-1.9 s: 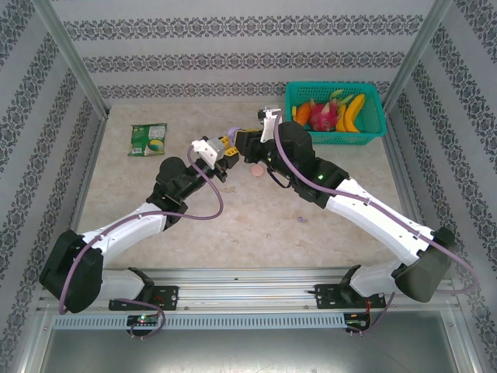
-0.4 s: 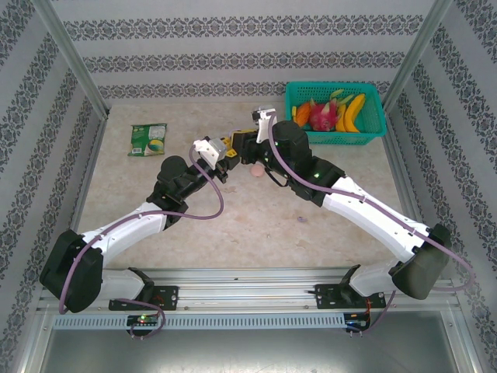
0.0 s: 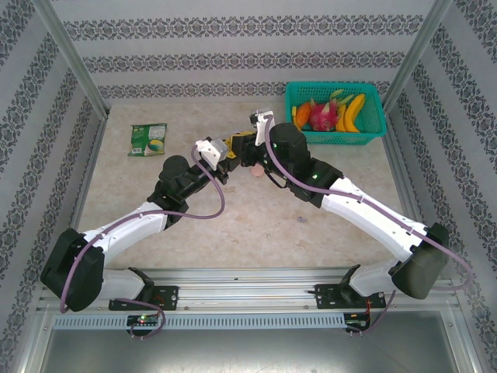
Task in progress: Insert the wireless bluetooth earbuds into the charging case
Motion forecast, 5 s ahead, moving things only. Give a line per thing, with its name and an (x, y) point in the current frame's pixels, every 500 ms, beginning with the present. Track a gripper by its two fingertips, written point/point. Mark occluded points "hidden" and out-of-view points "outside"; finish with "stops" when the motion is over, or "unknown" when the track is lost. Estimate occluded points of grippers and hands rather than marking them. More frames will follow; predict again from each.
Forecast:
robot's right gripper: (232, 139)/(236, 138) (244, 131)/(247, 131) (243, 136)/(247, 135) (241, 137)/(244, 137) (240, 138)/(243, 137) (239, 141)/(242, 140) (234, 143)/(247, 140) (246, 130)/(262, 130) (284, 156)/(301, 162) (297, 198)/(315, 205) (293, 208)/(310, 214)

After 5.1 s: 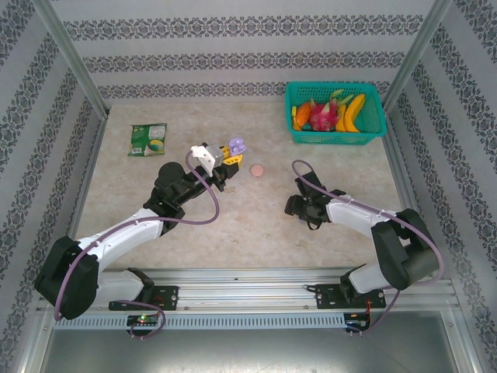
purple charging case: (237, 146) (237, 146) (237, 146) (237, 146) (237, 146) (238, 145) (241, 143) (243, 140) (245, 133) (244, 130) (244, 129)
purple earbud: (235, 150) (235, 150) (235, 150) (235, 150) (235, 150) (236, 149) (238, 147) (241, 144) (241, 137) stops
robot's left gripper: (238, 151)/(241, 155) (238, 151)/(242, 155) (238, 151)/(242, 155) (238, 151)/(242, 155) (238, 151)/(242, 155) (238, 151)/(242, 155) (242, 148)/(245, 153) (245, 146)/(248, 151) (246, 138)/(249, 142) stops
robot's right gripper: (291, 209)/(308, 215) (285, 214)/(301, 220) (289, 220)/(302, 223) (292, 220)/(299, 222) (288, 217)/(291, 218) (282, 181)/(285, 182) (273, 132)/(275, 133) (262, 118)/(264, 119) (255, 120)/(257, 120) (253, 124)/(254, 124) (252, 124)/(253, 124)

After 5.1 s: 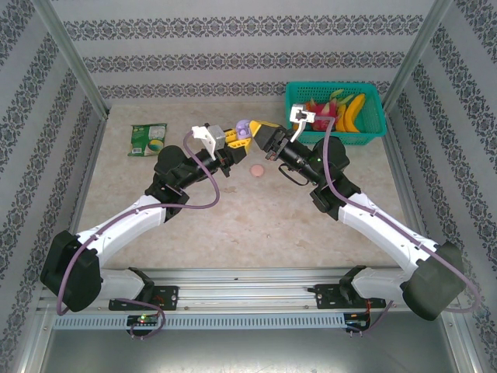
purple charging case: (244, 129) (244, 129) (244, 129) (244, 129) (245, 131) (247, 143) (251, 153) (257, 159) (260, 163) stops
purple earbud: (241, 133) (241, 133) (241, 133) (241, 133) (242, 135) (245, 146) (249, 155) (254, 161) (257, 164) hidden hidden
purple earbud: (248, 128) (248, 129) (248, 129) (248, 129) (249, 133) (252, 144) (256, 154) (261, 160) (263, 164) hidden hidden
robot's left gripper: (247, 134)/(250, 139) (247, 135)/(250, 139) (247, 135)/(250, 139) (246, 134)/(250, 139) (246, 135)/(250, 139) (249, 150)/(252, 155) (252, 159)/(255, 163) (257, 165)/(260, 169) (259, 169)/(261, 172) stops
robot's right gripper: (252, 124)/(253, 124) (251, 123)/(252, 123) (251, 125)/(253, 125) (251, 126)/(255, 125) (270, 120)/(278, 120) (261, 118)/(271, 122) (245, 143)/(249, 145) (271, 156)/(277, 158) (265, 146)/(271, 148) (259, 153)/(263, 154) (281, 165)/(286, 167)

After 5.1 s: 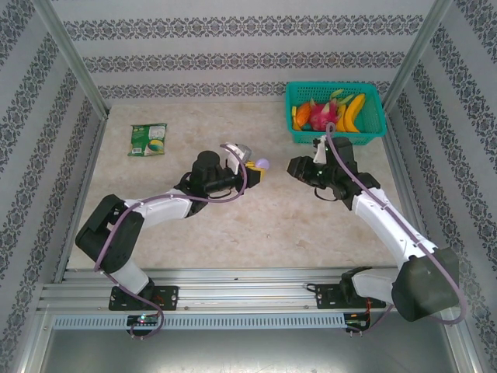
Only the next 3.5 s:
purple charging case: (262, 165) (248, 163) hidden hidden (226, 178) stops
robot's left gripper: (261, 168)/(264, 171) (248, 170)/(252, 170) (232, 178)/(236, 177) (226, 182)/(232, 180) (190, 174)/(212, 164) (158, 155)/(185, 152) (147, 168)/(176, 169) (149, 179)/(175, 180)
robot's right gripper: (288, 167)/(294, 170) (293, 182)/(299, 186) (293, 183)/(300, 187) (293, 181)/(302, 186) (299, 173)/(315, 184) (339, 159)/(367, 171) (336, 173)/(364, 178) (325, 174)/(352, 176)

